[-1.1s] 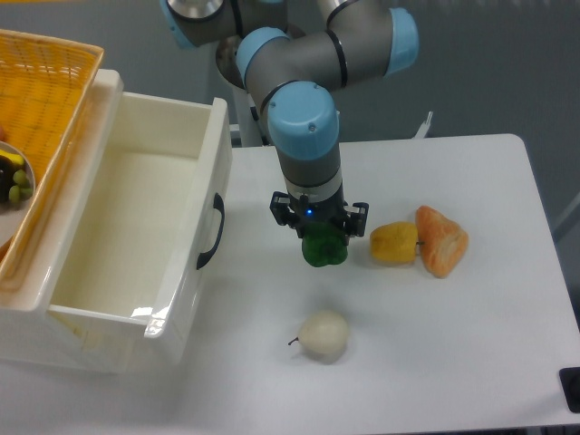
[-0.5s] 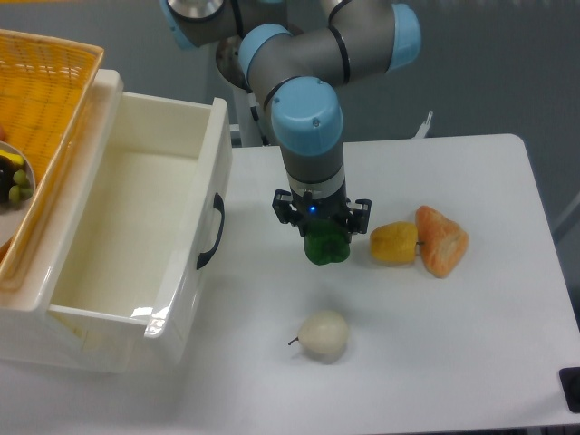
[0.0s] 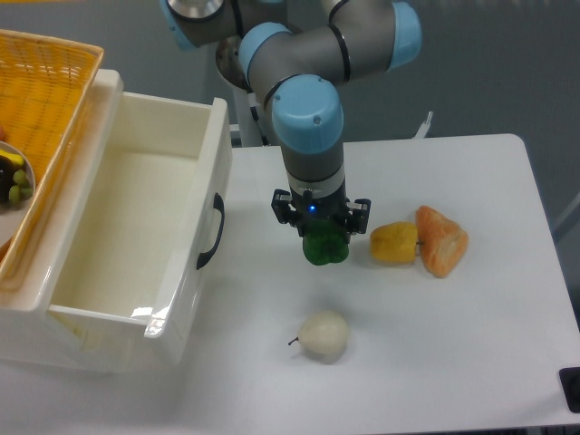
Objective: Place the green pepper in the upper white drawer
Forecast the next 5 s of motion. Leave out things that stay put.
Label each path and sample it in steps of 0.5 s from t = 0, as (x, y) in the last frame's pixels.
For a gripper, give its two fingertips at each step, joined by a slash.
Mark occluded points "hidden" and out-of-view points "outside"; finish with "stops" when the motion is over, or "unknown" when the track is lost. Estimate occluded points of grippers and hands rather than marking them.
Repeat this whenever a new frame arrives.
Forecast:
green pepper: (325, 243) (319, 232) (308, 220) (294, 209) (283, 200) (268, 188) (237, 181) (204, 178) (185, 179) (176, 179) (165, 187)
gripper: (329, 241)/(299, 237) (328, 234)/(297, 231) (313, 218)/(281, 218) (295, 212)/(261, 215) (286, 203)/(252, 206) (283, 183)/(249, 185) (247, 175)/(211, 175) (208, 177)/(171, 174) (190, 179)/(153, 175) (180, 178)/(139, 173) (188, 177)/(124, 168)

